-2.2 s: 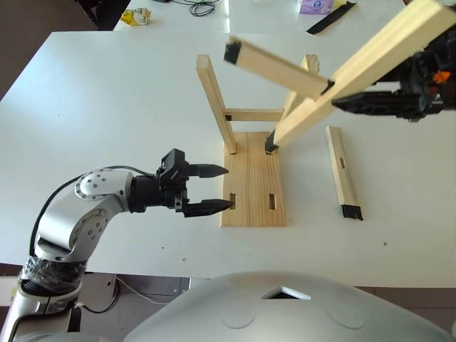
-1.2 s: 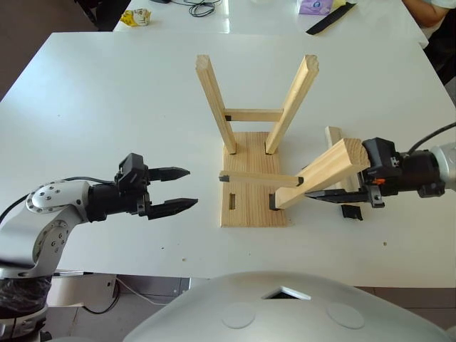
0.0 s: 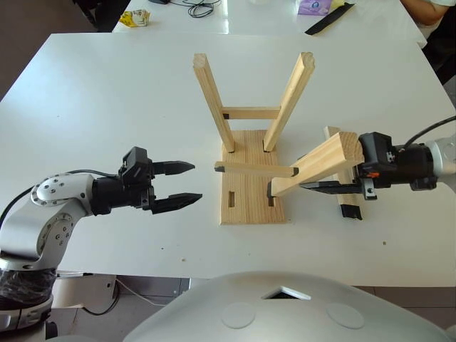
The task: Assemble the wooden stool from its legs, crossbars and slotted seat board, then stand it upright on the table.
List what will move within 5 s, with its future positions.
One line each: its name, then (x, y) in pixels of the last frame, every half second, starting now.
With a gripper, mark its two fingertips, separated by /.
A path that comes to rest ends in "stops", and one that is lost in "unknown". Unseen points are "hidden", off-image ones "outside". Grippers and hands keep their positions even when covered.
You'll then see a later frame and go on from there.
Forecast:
wooden stool seat board with two legs and crossbar: (252, 146) (252, 146) (253, 148) (250, 149) (243, 149) stops
wooden leg with crossbar: (301, 166) (300, 172) (299, 179) (293, 182) (284, 180) (282, 176) (284, 180) stops
left gripper: (195, 167)/(202, 195) (197, 165)/(205, 193) (198, 164)/(205, 192) (199, 164)/(206, 192) (201, 163)/(208, 191) (201, 162)/(209, 190) (202, 161)/(209, 189) (162, 141)/(178, 165) (149, 134)/(172, 149) (151, 133)/(177, 145) (153, 130)/(181, 141)
right gripper: (298, 160)/(299, 185) (297, 167)/(299, 192) (296, 173)/(299, 199) (292, 176)/(294, 200) (283, 174)/(286, 197) (281, 172)/(283, 193) (282, 182)/(286, 214) (334, 157)/(325, 182) (350, 162)/(335, 172) (353, 167)/(336, 175) (356, 171)/(337, 180)

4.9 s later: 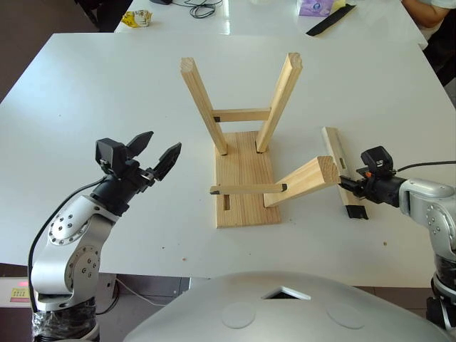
slotted wooden leg with black tip: (345, 173) (348, 173) (342, 174) (339, 165) (346, 135) (351, 70) (331, 40) (297, 45) (264, 50) (245, 56) (234, 68)
left gripper: (153, 132)/(181, 143) (146, 124)/(176, 134) (138, 117)/(168, 126) (116, 89)/(147, 100) (88, 38)/(121, 49) (122, 6)/(148, 17) (179, 3)/(197, 19) (226, 7)/(239, 30) (274, 11)/(281, 41) (280, 21)/(287, 51) (286, 46)/(291, 84)
right gripper: (355, 170)/(336, 178) (360, 175)/(341, 185) (356, 176)/(339, 185) (353, 168)/(336, 176) (360, 141)/(343, 148) (367, 79)/(344, 89) (351, 53)/(330, 70) (324, 62)/(308, 86) (296, 72)/(286, 103) (292, 83)/(284, 116) (293, 98)/(289, 132)

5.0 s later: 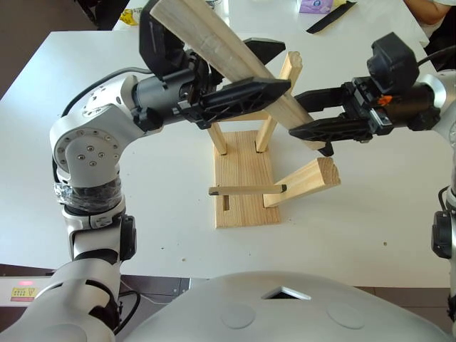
slotted wooden leg with black tip: (234, 68) (237, 70) (236, 67) (232, 56) (217, 34) (146, 54) (137, 122) (161, 178) (179, 194) stops
left gripper: (286, 46)/(291, 84) (286, 57)/(289, 86) (279, 50)/(283, 75) (264, 31)/(270, 50) (235, 0)/(244, 18) (183, 36)/(195, 68) (171, 108)/(181, 135) (191, 161)/(199, 187) (205, 176)/(212, 201) stops
right gripper: (293, 98)/(289, 132) (291, 101)/(287, 135) (291, 106)/(286, 145) (293, 112)/(288, 156) (303, 118)/(299, 157) (332, 145)/(322, 179) (338, 159)/(325, 193) (341, 160)/(331, 196) (340, 156)/(332, 193) (338, 157)/(331, 194) (336, 158)/(329, 196)

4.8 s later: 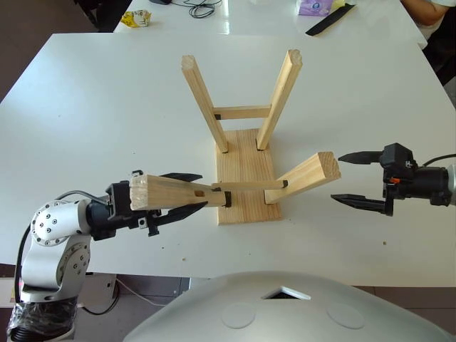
wooden stool seat board with two legs and crossbar: (247, 145) (249, 144) (251, 143) (252, 145) (252, 147) (253, 148) (264, 146) (268, 146) (269, 145) (270, 144) (272, 141)
wooden leg with crossbar: (289, 178) (290, 177) (291, 176) (292, 176) (293, 176) (295, 176) (307, 175) (309, 175) (309, 174) (311, 173) (316, 168)
slotted wooden leg with black tip: (177, 194) (183, 188) (188, 183) (192, 179) (195, 175) (199, 172) (209, 174) (212, 172) (214, 166) (217, 168) (223, 167)
left gripper: (203, 176)/(208, 202) (209, 173)/(213, 199) (214, 170)/(217, 195) (217, 167)/(219, 192) (220, 165)/(221, 189) (223, 163)/(224, 186) (233, 165)/(234, 189) (237, 164)/(238, 187) (238, 158)/(237, 182) (240, 159)/(240, 182) (244, 157)/(246, 180)
right gripper: (338, 159)/(331, 196) (334, 158)/(327, 196) (330, 156)/(323, 196) (324, 157)/(317, 197) (318, 157)/(310, 199) (308, 160)/(304, 200) (302, 160)/(299, 200) (300, 160)/(296, 200) (299, 161)/(294, 199) (327, 158)/(322, 201) (370, 50)/(357, 93)

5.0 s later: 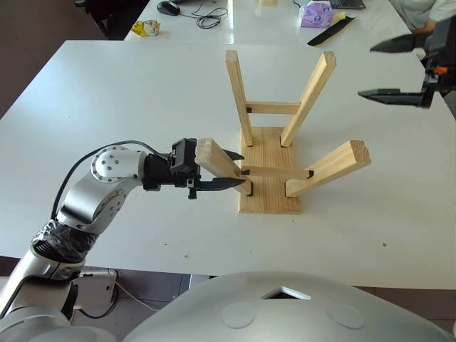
wooden stool seat board with two legs and crossbar: (272, 141) (276, 138) (279, 136) (283, 136) (289, 136) (291, 136) (290, 135) (291, 134) stops
wooden leg with crossbar: (316, 168) (321, 165) (324, 163) (327, 167) (332, 168) (334, 168) (335, 168) (337, 166) stops
slotted wooden leg with black tip: (223, 167) (229, 162) (232, 160) (235, 158) (240, 156) (242, 156) (242, 161) (244, 159) (246, 155) (248, 152) (247, 156)
left gripper: (244, 157)/(246, 180) (250, 154)/(252, 176) (254, 152)/(254, 175) (257, 151)/(257, 173) (261, 149)/(261, 171) (264, 149)/(263, 170) (264, 154)/(264, 176) (265, 152)/(266, 175) (267, 149)/(267, 171) (269, 145)/(269, 167) (268, 149)/(268, 172)
right gripper: (370, 50)/(357, 93) (247, 47)/(261, 100) (248, 124)/(264, 158) (250, 130)/(267, 162) (255, 129)/(271, 161) (257, 125)/(272, 157) (257, 108)/(266, 144) (260, 109)/(268, 145) (264, 114)/(271, 150) (267, 120)/(275, 155) (298, 80)/(297, 120)

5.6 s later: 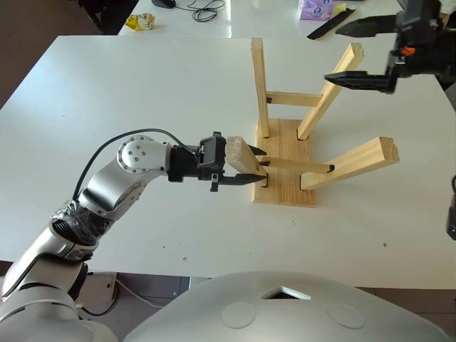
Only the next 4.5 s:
wooden stool seat board with two legs and crossbar: (291, 133) (276, 140) (261, 148) (265, 147) (268, 147) (271, 147) (271, 148) (269, 142) (265, 135) (257, 135)
wooden leg with crossbar: (338, 164) (323, 172) (308, 181) (308, 181) (309, 181) (309, 181) (309, 180) (309, 172) (308, 160) (299, 163)
slotted wooden leg with black tip: (246, 161) (227, 171) (209, 181) (212, 177) (215, 172) (219, 168) (222, 166) (225, 165) (225, 162) (217, 164)
left gripper: (267, 154)/(267, 177) (249, 163)/(250, 187) (231, 172)/(232, 197) (234, 169)/(235, 193) (238, 166)/(237, 189) (242, 163)/(239, 185) (244, 162)/(241, 185) (244, 159)/(245, 181) (233, 157)/(245, 183) (201, 146)/(214, 173)
right gripper: (335, 32)/(324, 77) (348, 88)/(339, 126) (362, 144)/(353, 175) (339, 152)/(335, 185) (317, 160)/(316, 194) (294, 168)/(298, 203) (294, 169)/(296, 202) (296, 162)/(296, 194) (296, 152)/(294, 184) (305, 150)/(300, 184)

